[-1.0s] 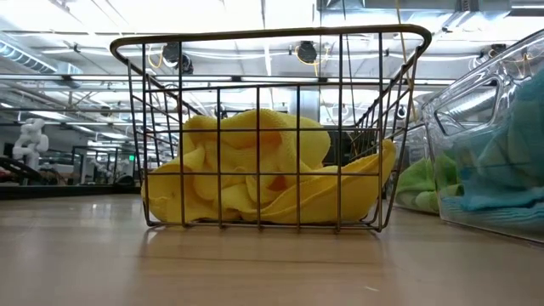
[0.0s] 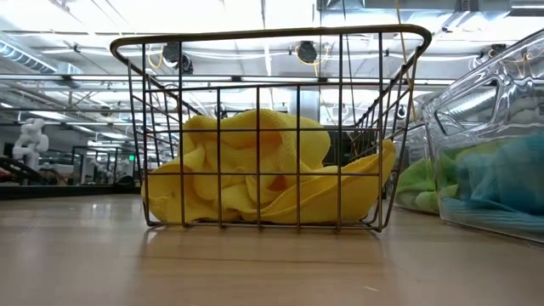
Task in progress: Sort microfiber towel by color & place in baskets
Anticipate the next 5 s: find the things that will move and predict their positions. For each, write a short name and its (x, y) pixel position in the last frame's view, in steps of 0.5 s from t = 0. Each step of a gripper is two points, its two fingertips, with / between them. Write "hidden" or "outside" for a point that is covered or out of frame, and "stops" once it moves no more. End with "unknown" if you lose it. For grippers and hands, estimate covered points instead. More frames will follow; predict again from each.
blue microfiber towel: (506, 184) (513, 155) (508, 171) (508, 177) stops
robot's left gripper: outside outside outside outside outside (266, 6)/(265, 5) (227, 45)/(227, 44) (182, 70)/(181, 69) (163, 84)/(162, 84) (158, 75)/(157, 74) (145, 74)/(144, 73)
robot's right gripper: outside outside outside outside outside/(470, 3) (426, 21)/(425, 21) (420, 66)/(420, 66) (427, 96)/(427, 96) (429, 95)/(429, 95) (436, 88)/(436, 88) (445, 86)/(445, 86)

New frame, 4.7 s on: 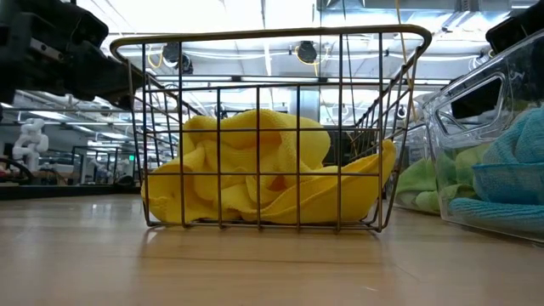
robot's left gripper: (153, 80)/(152, 79) (140, 75)/(139, 74) (130, 66)/(129, 65) (124, 65)/(123, 64) (129, 69)/(128, 68) stops
robot's right gripper: (440, 92)/(440, 92) (460, 66)/(460, 66) (466, 54)/(466, 54) (474, 52)/(474, 52) (455, 62)/(455, 62) stops

